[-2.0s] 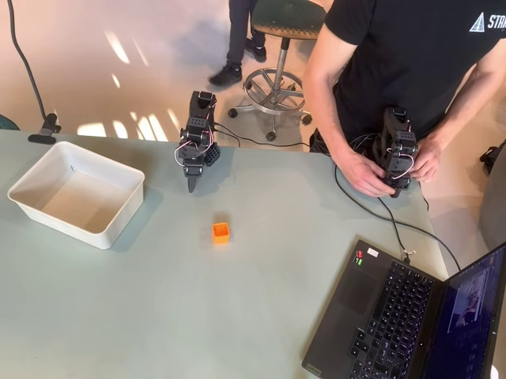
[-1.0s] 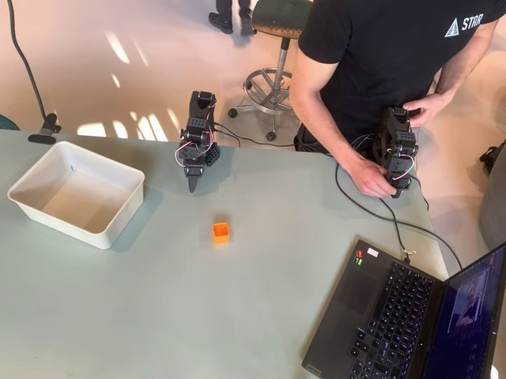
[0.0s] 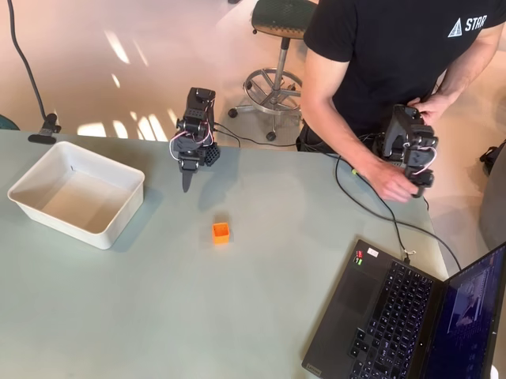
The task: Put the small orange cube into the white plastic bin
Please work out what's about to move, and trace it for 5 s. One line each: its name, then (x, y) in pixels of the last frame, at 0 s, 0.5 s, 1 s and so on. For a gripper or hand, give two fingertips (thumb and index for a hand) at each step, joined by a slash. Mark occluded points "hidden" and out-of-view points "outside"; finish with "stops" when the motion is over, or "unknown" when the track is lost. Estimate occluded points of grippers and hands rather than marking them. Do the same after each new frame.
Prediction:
small orange cube: (221, 233) (221, 233) (221, 233) (221, 233) (221, 233) (221, 233) (221, 233) (221, 233) (218, 232) (213, 232) (207, 235)
black robot gripper: (185, 192)/(187, 187) (215, 204)/(208, 195) (241, 220)/(226, 208) (222, 236)/(213, 222) (210, 237)/(209, 223) (211, 236)/(209, 224) (220, 237)/(217, 225) (223, 243)/(219, 228) (226, 241)/(222, 228) (223, 236)/(219, 227) (215, 236)/(212, 226)
human hand on the left: (406, 171)/(418, 191) (428, 181)/(444, 203) (447, 193)/(466, 220) (437, 199)/(459, 229) (430, 196)/(451, 230) (432, 198)/(444, 228) (436, 201)/(448, 233) (438, 205)/(450, 238) (439, 207)/(448, 237) (437, 204)/(448, 235) (432, 200)/(449, 235)
human hand on the right: (409, 106)/(418, 119) (408, 110)/(422, 119) (410, 116)/(427, 123) (414, 119)/(430, 129) (414, 120)/(430, 129) (415, 121)/(431, 131) (417, 124)/(433, 132) (418, 126)/(435, 133) (418, 127)/(435, 134) (417, 125)/(434, 133) (415, 123)/(431, 131)

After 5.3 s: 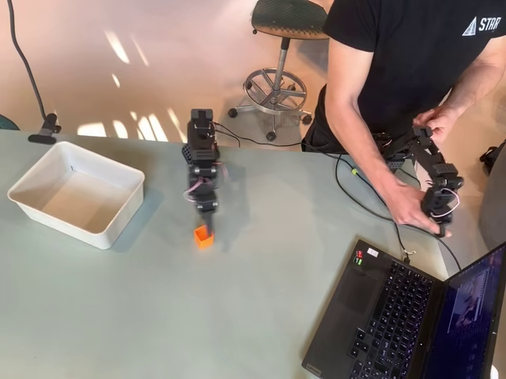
small orange cube: (204, 237) (203, 237) (202, 236) (199, 232) (189, 212) (153, 174) (108, 174) (100, 213) (95, 217) (92, 220) (92, 220)
black robot gripper: (210, 235)/(208, 226) (208, 244)/(205, 229) (210, 246)/(206, 232) (206, 242)/(204, 231) (194, 222)/(194, 213) (155, 183)/(159, 176) (105, 186)/(112, 177) (104, 193)/(115, 181) (132, 166)/(139, 158) (160, 149)/(164, 145) (182, 172)/(184, 168)
human hand on the left: (429, 197)/(450, 235) (428, 207)/(443, 241) (425, 212)/(432, 243) (425, 205)/(430, 235) (418, 179)/(424, 207) (387, 148)/(390, 172) (353, 170)/(364, 195) (352, 173)/(363, 203) (381, 152)/(388, 171) (402, 140)/(408, 151) (392, 160)/(403, 176)
human hand on the right: (414, 121)/(430, 130) (416, 129)/(430, 133) (417, 132)/(431, 136) (416, 128)/(430, 133) (417, 117)/(427, 126) (423, 118)/(421, 133) (418, 123)/(413, 130) (419, 126)/(413, 130) (422, 131)/(416, 138) (423, 131)/(419, 143) (419, 116)/(420, 134)

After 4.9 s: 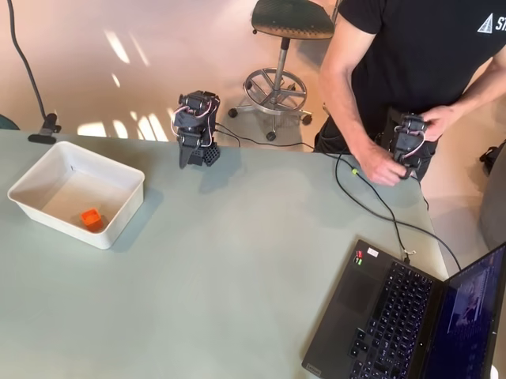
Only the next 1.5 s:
black robot gripper: (181, 168)/(183, 164) (185, 189)/(187, 185) stops
human hand on the left: (395, 158)/(406, 173) (383, 171)/(392, 190) (379, 169)/(389, 190) (376, 167)/(386, 190)
human hand on the right: (421, 116)/(422, 135) (413, 118)/(413, 131) stops

